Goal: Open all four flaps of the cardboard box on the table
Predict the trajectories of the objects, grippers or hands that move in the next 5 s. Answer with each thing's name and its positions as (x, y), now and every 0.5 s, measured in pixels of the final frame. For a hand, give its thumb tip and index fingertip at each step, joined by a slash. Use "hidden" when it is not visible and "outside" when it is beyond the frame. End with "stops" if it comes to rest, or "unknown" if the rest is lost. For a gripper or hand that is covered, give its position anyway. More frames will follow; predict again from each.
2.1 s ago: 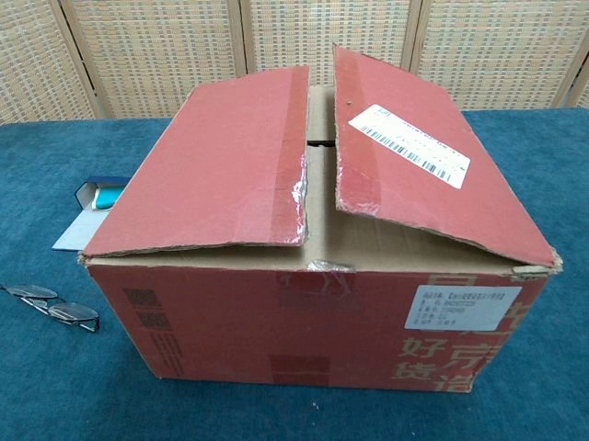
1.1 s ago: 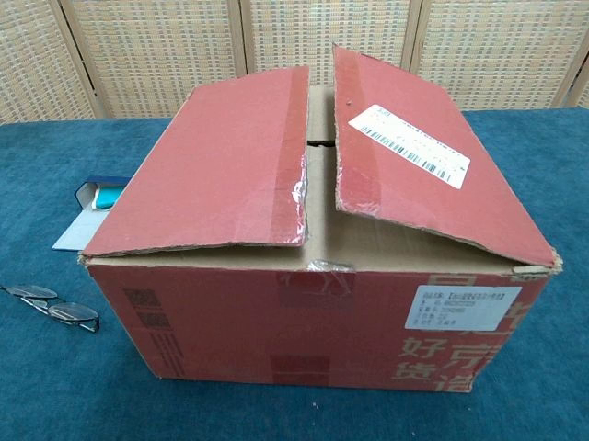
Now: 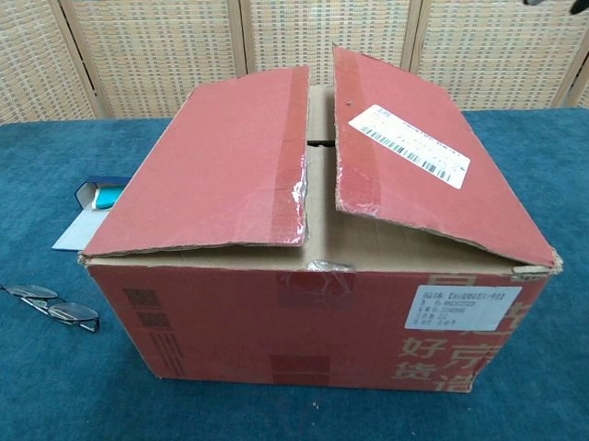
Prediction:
right robot hand: (587, 0)/(527, 3) (482, 6)/(383, 42) (398, 30)/(314, 86) (366, 51)/(294, 104) (360, 58)/(294, 107) (370, 64)/(313, 115) (382, 57)/(340, 118) (411, 14)/(378, 74) (447, 0)/(411, 28) outside outside

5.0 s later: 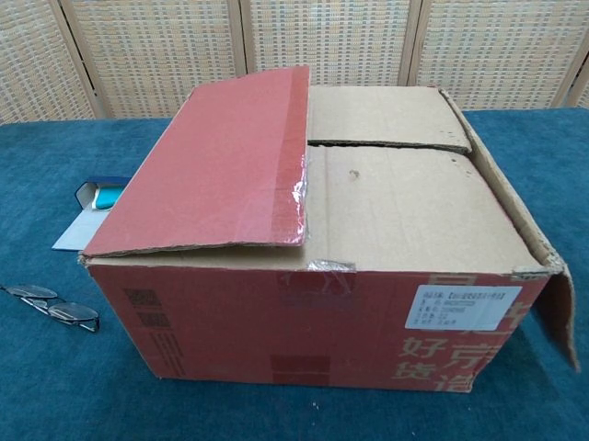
red cardboard box: (322, 233) (322, 233) (322, 233) (322, 233) (322, 233) (322, 233) (320, 232) (319, 232) (313, 227) (302, 220) (299, 225)
left robot hand: outside (0, 46)/(11, 56) (59, 15)/(171, 37) (221, 30)/(308, 86) (289, 69)/(342, 134) (291, 78)/(321, 148) (270, 61)/(294, 130) (221, 0)/(252, 73) (188, 0)/(223, 34) outside outside

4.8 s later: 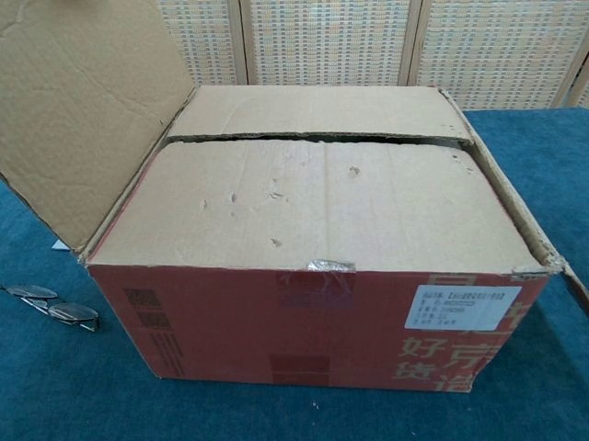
red cardboard box: (296, 219) (304, 232) (315, 236) (315, 236) (315, 236) (315, 236) (315, 236) (315, 236) (315, 235) (315, 221) (315, 213)
left robot hand: outside (9, 13)/(40, 9) (63, 78)/(136, 15) (151, 125)/(211, 33) (189, 143)/(237, 50) (200, 148)/(243, 56) (200, 148)/(242, 54) (199, 145)/(239, 51) (203, 125)/(237, 28) (194, 58)/(221, 0) (205, 10)/(225, 0)

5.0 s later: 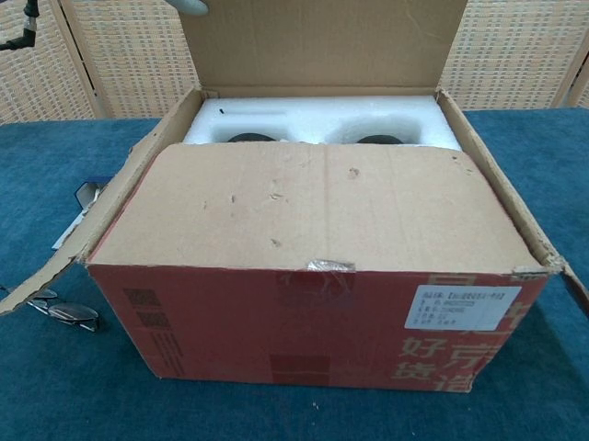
red cardboard box: (315, 213) (315, 213) (315, 214) (315, 235) (315, 235) (315, 235) (315, 235) (315, 235) (315, 232) (315, 218) (314, 205)
left robot hand: (205, 10)/(225, 0) (216, 19)/(237, 0) (202, 16)/(225, 0) (201, 13)/(216, 0) (195, 39)/(201, 47) (194, 79)/(197, 98) (205, 123)/(207, 134) (210, 139)/(208, 141) (185, 74)/(191, 99) (150, 12)/(164, 57) (124, 0)/(147, 32)

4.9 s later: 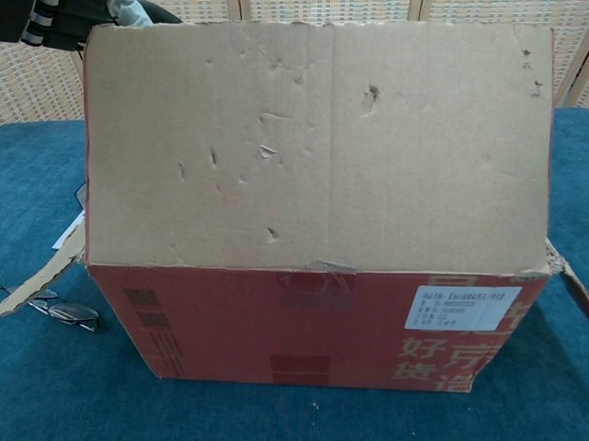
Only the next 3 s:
red cardboard box: (315, 208) (311, 197) (313, 235) (315, 266) stops
left robot hand: (124, 0)/(147, 32) outside outside (1, 142)/(78, 130) (2, 118)/(61, 85) (0, 92)/(1, 52) outside

